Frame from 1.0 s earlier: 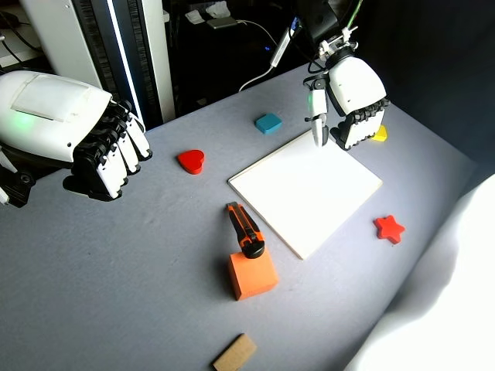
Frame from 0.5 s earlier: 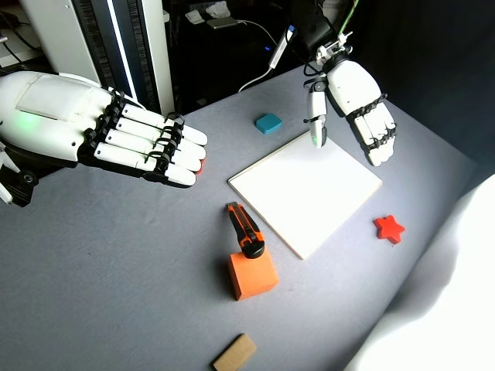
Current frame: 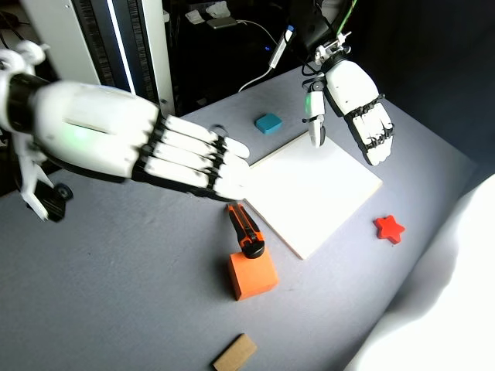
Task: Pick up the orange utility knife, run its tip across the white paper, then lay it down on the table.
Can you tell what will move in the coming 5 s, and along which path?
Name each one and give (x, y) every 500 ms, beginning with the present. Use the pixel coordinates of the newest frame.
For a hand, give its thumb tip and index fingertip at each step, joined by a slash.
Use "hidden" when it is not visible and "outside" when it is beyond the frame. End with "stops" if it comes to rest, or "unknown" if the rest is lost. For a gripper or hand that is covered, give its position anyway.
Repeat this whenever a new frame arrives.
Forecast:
orange and black utility knife: (246, 230) (246, 230) (246, 230) (246, 230) (246, 230) (246, 230) (246, 230) hidden hidden (241, 216) hidden
orange cube: (253, 274) (253, 274) (253, 274) (253, 274) (253, 274) (253, 274) (254, 273) (258, 269) (242, 274) (225, 281) (225, 281)
left robot hand: (170, 153)/(247, 152) (178, 196)/(281, 164) (201, 204)/(289, 183) (211, 218)/(294, 197) (217, 233)/(297, 210) (227, 234)/(304, 217) (236, 235)/(307, 224) (245, 231)/(304, 228) (246, 232)/(282, 225) (250, 231)/(268, 216) (269, 220)/(285, 206)
right robot hand: (317, 146)/(372, 163) (312, 146)/(366, 165) (305, 145)/(360, 166) (305, 146)/(361, 167) (307, 147)/(363, 167) (307, 147)/(362, 168) (307, 148)/(363, 169) (309, 148)/(364, 169) stops

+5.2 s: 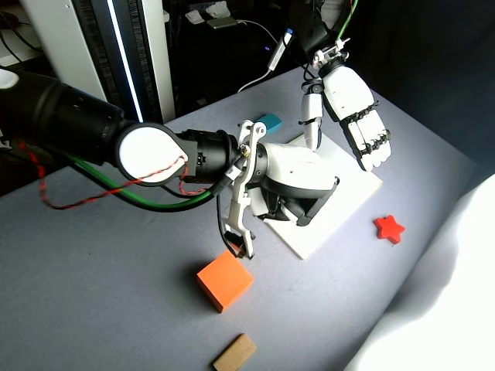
left robot hand: (277, 216)/(292, 202) (285, 210)/(298, 197) (290, 209)/(301, 196) (291, 214)/(302, 200) (290, 219)/(302, 206) (274, 221)/(288, 208) (230, 216)/(250, 204) (209, 223)/(232, 211) (211, 215)/(251, 211) (209, 207)/(276, 207) (189, 178)/(247, 193)
right robot hand: (312, 150)/(367, 169) (313, 150)/(368, 169) (314, 149)/(369, 169) (316, 149)/(370, 169) (316, 149)/(370, 169) (316, 149)/(370, 169) (315, 150)/(368, 169) (315, 150)/(368, 169) (315, 150)/(368, 169) (315, 150)/(368, 169) (317, 150)/(356, 162)

